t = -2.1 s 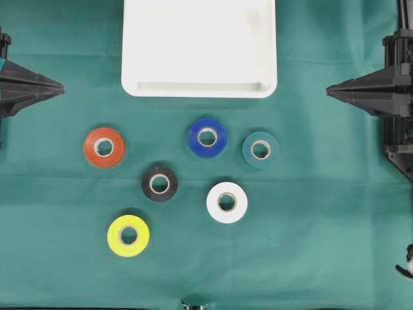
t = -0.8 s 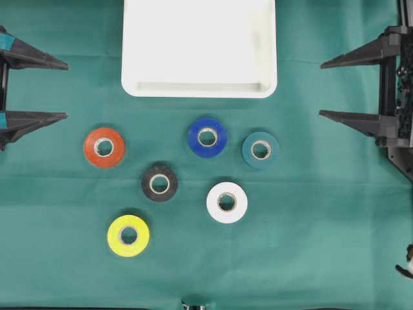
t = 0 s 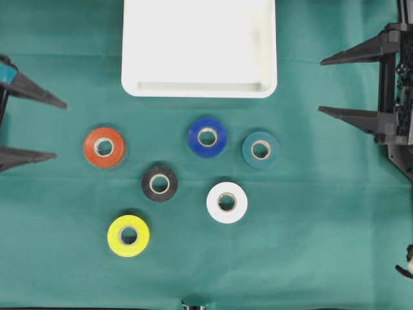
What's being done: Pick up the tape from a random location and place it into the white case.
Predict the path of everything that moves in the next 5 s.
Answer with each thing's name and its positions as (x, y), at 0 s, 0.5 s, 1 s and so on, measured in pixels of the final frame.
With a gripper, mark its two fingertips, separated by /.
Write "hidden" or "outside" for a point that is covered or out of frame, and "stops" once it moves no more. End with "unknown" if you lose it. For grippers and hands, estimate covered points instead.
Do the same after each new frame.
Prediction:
robot's left gripper: (71, 101)/(55, 161) (71, 111)/(53, 170) (125, 130)/(107, 190) (204, 152)/(188, 213) (257, 166)/(242, 229) (262, 168)/(248, 228) (259, 174)/(246, 228) (258, 162)/(245, 217) (256, 163)/(244, 216) (249, 167)/(239, 216) (242, 169)/(233, 214)
robot's right gripper: (324, 115)/(324, 58) (324, 115)/(324, 58) (319, 115)/(320, 58) (318, 115)/(319, 58) (318, 116)/(318, 59) (318, 116)/(319, 59) (318, 116)/(318, 59) (314, 117)/(315, 61) stops

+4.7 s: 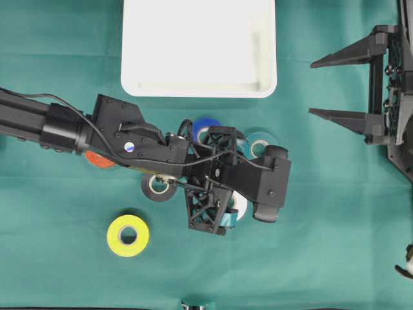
white tape roll: (226, 202) (226, 202) (226, 202) (226, 202) (219, 207) (214, 210) (219, 212) (220, 214) (215, 212) (214, 210) (214, 209)
robot's left gripper: (247, 167)/(237, 216) (241, 170)/(233, 214) (235, 170)/(227, 211) (232, 171)/(225, 211) (220, 191)/(218, 201) (219, 192)/(217, 203) (222, 193)/(220, 203) (226, 191)/(223, 203) (220, 185)/(217, 198) (220, 178)/(217, 193) (220, 177)/(217, 192)

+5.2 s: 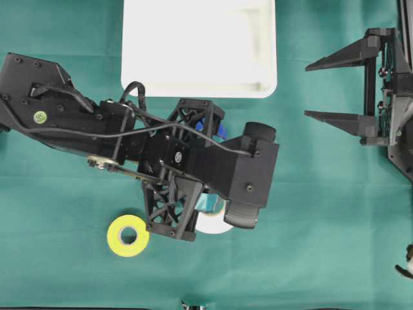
white tape roll: (214, 208) (215, 144) (216, 79) (208, 33) (206, 26) (205, 25) (199, 34) (183, 37) (187, 48) (189, 52) (191, 56)
robot's left gripper: (220, 177)/(217, 192) (225, 147)/(222, 161) (216, 54)/(217, 67) (202, 4)/(206, 16) (201, 4)/(205, 16) (201, 4)/(205, 16) (195, 15)/(199, 27) (181, 22)/(184, 31) (185, 33)/(189, 42) (186, 36)/(190, 45) (185, 23)/(198, 58)

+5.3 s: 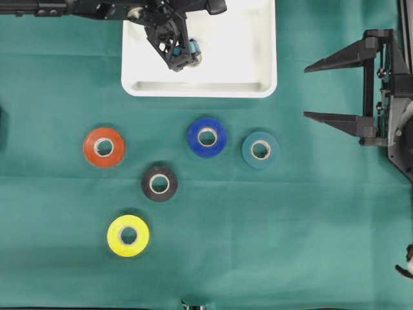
robot's left gripper: (183, 22)/(197, 58) outside/(194, 33) outside/(191, 21) (193, 59)/(196, 109) (181, 66)/(181, 117) (101, 54)/(101, 109) (67, 66)/(66, 119) (63, 74)/(62, 124) stops
robot's right gripper: (308, 120)/(308, 66) (308, 120)/(308, 65) (308, 119)/(308, 65) (307, 119)/(308, 64) (308, 120)/(309, 66) (313, 119)/(313, 64) (313, 118)/(313, 63) (313, 121)/(313, 68) (312, 124)/(312, 73) (288, 134)/(287, 83) (249, 147)/(246, 95)

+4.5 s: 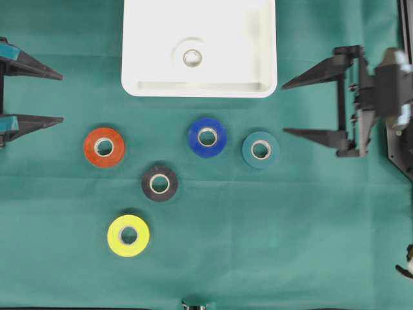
robot's right gripper: (287, 135)/(286, 84) (248, 147)/(244, 96) (206, 154)/(203, 103) (204, 156)/(201, 106) (206, 160)/(206, 114) (213, 161)/(212, 115) (214, 162)/(213, 116) (214, 162)/(214, 116) (211, 165)/(212, 121) (204, 173)/(204, 131) (208, 174)/(208, 136)

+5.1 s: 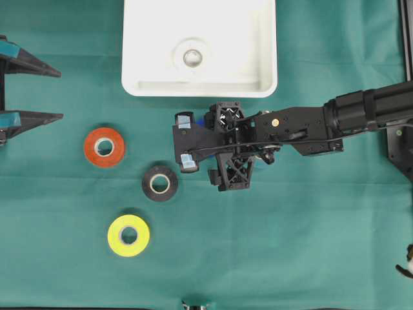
blue tape roll: (207, 138) (207, 138) (208, 135) (209, 132) (209, 121) (208, 106) (207, 95) (206, 92) (206, 89) (207, 65) hidden
robot's right gripper: (207, 175)/(207, 137) (207, 167)/(207, 142) (206, 158)/(207, 143) (208, 156)/(208, 141) (204, 145)/(204, 128) (202, 133)/(202, 114) (205, 122)/(206, 102) (205, 123)/(206, 103) (204, 120)/(206, 100) (204, 96)/(207, 76) (213, 41)/(218, 23)

